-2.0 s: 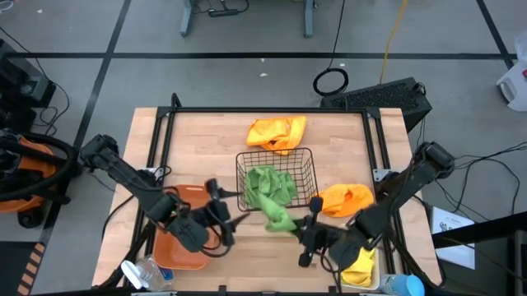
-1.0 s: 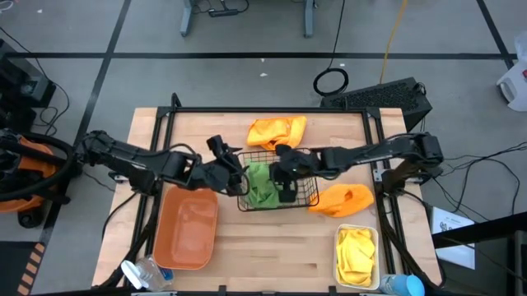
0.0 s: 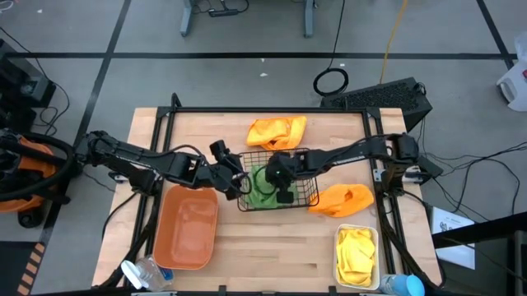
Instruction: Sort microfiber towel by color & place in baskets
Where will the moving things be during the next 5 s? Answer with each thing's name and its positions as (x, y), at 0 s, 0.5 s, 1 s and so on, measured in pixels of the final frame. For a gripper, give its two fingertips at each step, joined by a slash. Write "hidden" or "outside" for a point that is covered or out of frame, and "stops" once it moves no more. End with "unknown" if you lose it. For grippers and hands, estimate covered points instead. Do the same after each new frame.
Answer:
robot's left gripper: (242, 156)/(247, 173) (243, 158)/(248, 174) (243, 158)/(249, 174) (244, 158)/(249, 174) (248, 158)/(252, 174) (252, 165)/(255, 182) (254, 168)/(256, 186) stops
robot's right gripper: (272, 183)/(271, 182) (272, 185)/(272, 181) (274, 188)/(275, 174) (281, 185)/(281, 179) (306, 181)/(306, 180) (326, 192)/(326, 191) (335, 199)/(335, 192) (341, 201)/(342, 189) (343, 205)/(343, 189) (344, 205)/(344, 194) (343, 203)/(343, 202)

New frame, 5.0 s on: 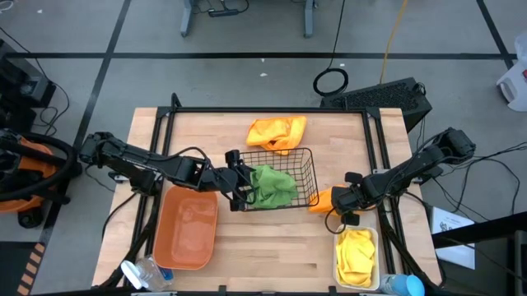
orange microfiber towel: (343, 200) (342, 199) (336, 200) (329, 201) (321, 203) (303, 205) (286, 207) (274, 208) (271, 209) stops
robot's left gripper: (256, 170)/(257, 188) (256, 170)/(258, 188) (260, 173)/(262, 191) (270, 183)/(271, 200) (273, 186)/(274, 204) (278, 187)/(278, 206) (278, 194)/(277, 213) (276, 200)/(276, 220) (277, 196)/(277, 216) (277, 198)/(277, 207) (270, 197)/(271, 197)
robot's right gripper: (343, 203)/(343, 202) (344, 198)/(344, 198) (344, 198)/(344, 198) (340, 198)/(340, 198) (331, 201)/(331, 201) (308, 193)/(308, 193) (292, 198)/(292, 198) (281, 202)/(281, 201) (275, 204)/(275, 204) (274, 200)/(274, 198) (276, 203)/(277, 197)

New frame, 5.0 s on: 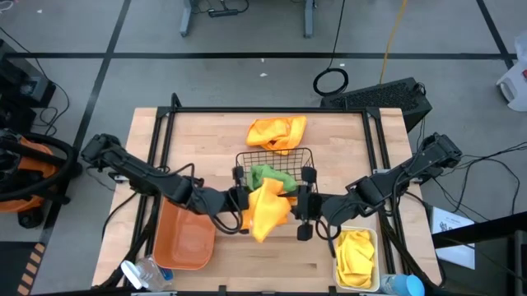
orange microfiber towel: (267, 207) (252, 208) (233, 205) (201, 209) (179, 216) (181, 227) (190, 237) stops
robot's left gripper: (270, 197)/(271, 197) (253, 190)/(254, 191) (234, 192)/(234, 192) (202, 188)/(202, 189) (183, 192)/(183, 193) (187, 208)/(186, 209) (192, 220)/(192, 220) (195, 223)/(195, 224) (197, 223)/(196, 225) (194, 216)/(194, 220) (187, 212)/(186, 225)
robot's right gripper: (276, 203)/(277, 197) (281, 204)/(282, 194) (280, 210)/(281, 200) (280, 212)/(281, 202) (280, 212)/(281, 202) (280, 212)/(281, 202) (280, 212)/(281, 202) (279, 213)/(280, 203) stops

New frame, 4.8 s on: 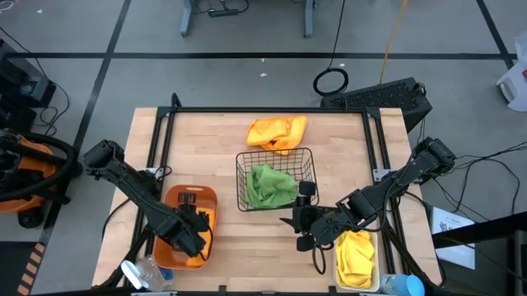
robot's left gripper: (192, 214)/(191, 225) (185, 220)/(182, 233) (192, 230)/(189, 243) (193, 236)/(192, 238) (194, 237)/(194, 237) (187, 232)/(187, 233) (212, 191)/(213, 194) (242, 143)/(243, 146) (250, 127)/(252, 133) (256, 128)/(260, 136) (262, 134)/(265, 141)
robot's right gripper: (280, 217)/(280, 207) (280, 217)/(280, 207) (280, 217)/(281, 207) (280, 217)/(281, 207) (280, 217)/(281, 207) (280, 217)/(281, 207) (283, 215)/(284, 206) (286, 207)/(286, 197) (288, 209)/(288, 199) stops

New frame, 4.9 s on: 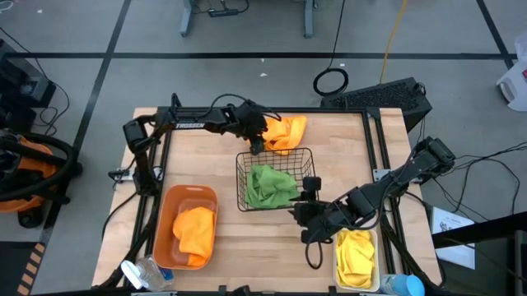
light orange microfiber towel: (278, 133) (278, 133) (278, 133) (277, 133) (276, 129) (273, 141) (270, 157) (267, 169) (262, 178) (259, 177) (265, 171)
robot's left gripper: (261, 134)/(264, 142) (262, 133)/(266, 140) (262, 137)/(266, 142) (266, 138)/(266, 138) (271, 128)/(271, 128) (268, 134)/(268, 134) (262, 150)/(262, 150) (261, 169)/(261, 169) (261, 180)/(260, 180) (262, 180)/(260, 184) (254, 161)/(257, 186)
robot's right gripper: (289, 210)/(289, 200) (289, 210)/(289, 201) (289, 210)/(289, 201) (289, 210)/(289, 201) (289, 208)/(290, 199) (290, 183)/(293, 174) (280, 181)/(287, 166) (271, 183)/(277, 164) (262, 186)/(265, 170) (262, 182)/(263, 181) (271, 171)/(271, 170)

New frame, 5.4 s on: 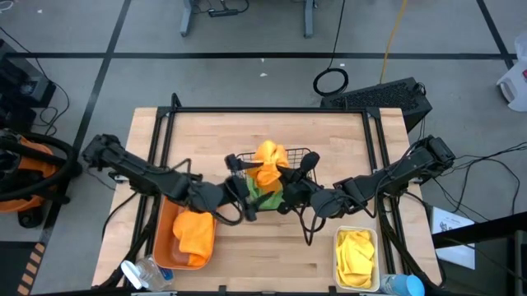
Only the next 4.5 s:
light orange microfiber towel: (268, 165) (268, 167) (265, 173) (245, 178) (221, 184) (202, 200) (189, 216) (193, 223) (194, 229) (194, 229)
robot's left gripper: (264, 164)/(273, 191) (268, 159)/(277, 182) (269, 178)/(270, 180) (244, 176)/(244, 178) (221, 179)/(221, 181) (201, 198)/(201, 199) (189, 215)/(189, 216) (190, 224)/(190, 225) (192, 225)/(192, 228) (190, 228)/(191, 239)
robot's right gripper: (273, 167)/(273, 166) (273, 167)/(273, 167) (270, 175)/(271, 173) (270, 195)/(275, 179) (274, 204)/(278, 187) (280, 223)/(283, 204) (283, 227)/(285, 209) stops

